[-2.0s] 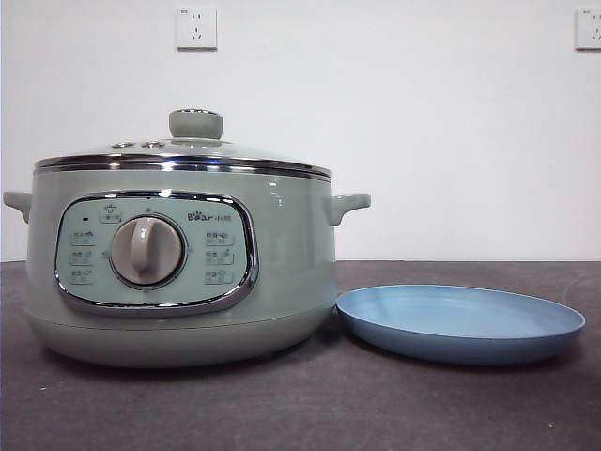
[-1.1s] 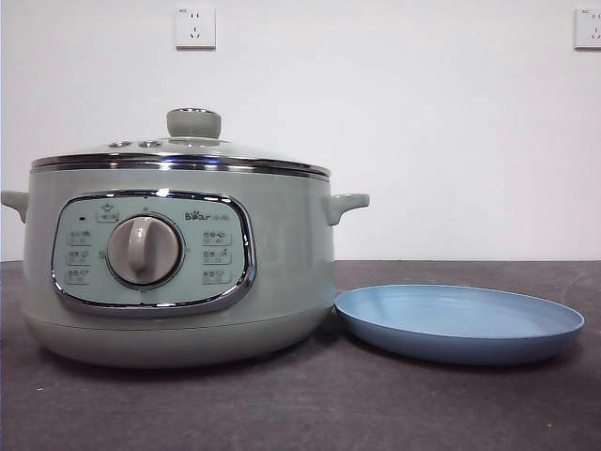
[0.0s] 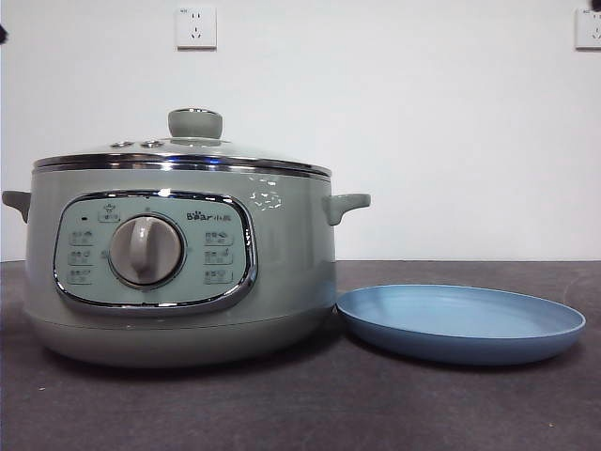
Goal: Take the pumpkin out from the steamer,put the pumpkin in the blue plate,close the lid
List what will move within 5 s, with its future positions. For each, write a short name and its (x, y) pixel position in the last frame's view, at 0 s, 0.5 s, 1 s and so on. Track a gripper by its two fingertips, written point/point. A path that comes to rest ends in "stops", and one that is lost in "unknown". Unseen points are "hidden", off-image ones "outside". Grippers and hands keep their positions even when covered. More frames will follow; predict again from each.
glass steamer lid: (184, 148) (184, 148) (184, 148) (184, 148) (184, 148) (184, 148) (177, 133) (135, 43) (103, 0) hidden hidden
left gripper: (0, 53)/(6, 36) (27, 44)/(47, 23) (84, 35)/(92, 26) (151, 73)/(188, 57) (174, 123)/(230, 104) (176, 136)/(226, 125) (168, 109)/(213, 102) (131, 28)/(178, 16) outside outside outside
right gripper: (593, 8)/(599, 30) (544, 25)/(579, 52) (529, 18)/(592, 65) (526, 19)/(598, 72) (528, 21)/(598, 74) (528, 21)/(598, 75) (525, 17)/(594, 73) (528, 49)/(531, 53) (371, 51)/(395, 64) (182, 92)/(267, 130) (164, 209)/(247, 224)

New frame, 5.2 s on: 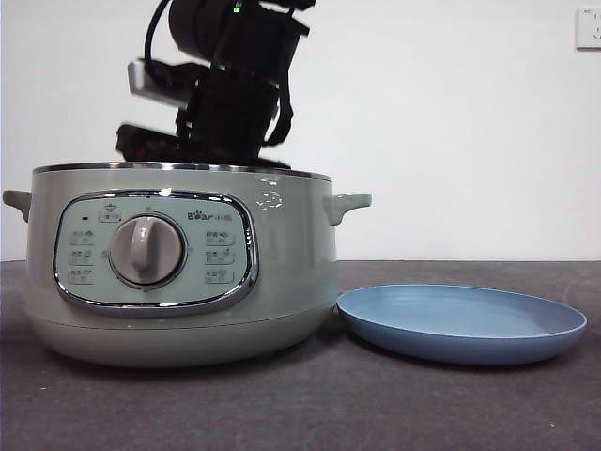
glass steamer lid: hidden hidden hidden (81, 0) (86, 5) (114, 51) (155, 121) (185, 149) stops
orange toy pumpkin: hidden (394, 24) (488, 164) (464, 263) (471, 296) stops
left gripper: outside outside outside outside outside outside (158, 97)/(203, 95) (183, 132)/(227, 127) (176, 113)/(224, 102) outside outside
right gripper: (158, 252)/(239, 258) (337, 48)/(417, 43) (434, 182)/(526, 163) (415, 277)/(498, 264) (421, 271)/(506, 266) (443, 160)/(531, 170) (478, 15)/(569, 44) (483, 13)/(576, 43) (484, 14)/(577, 43) (531, 0)/(578, 12) outside

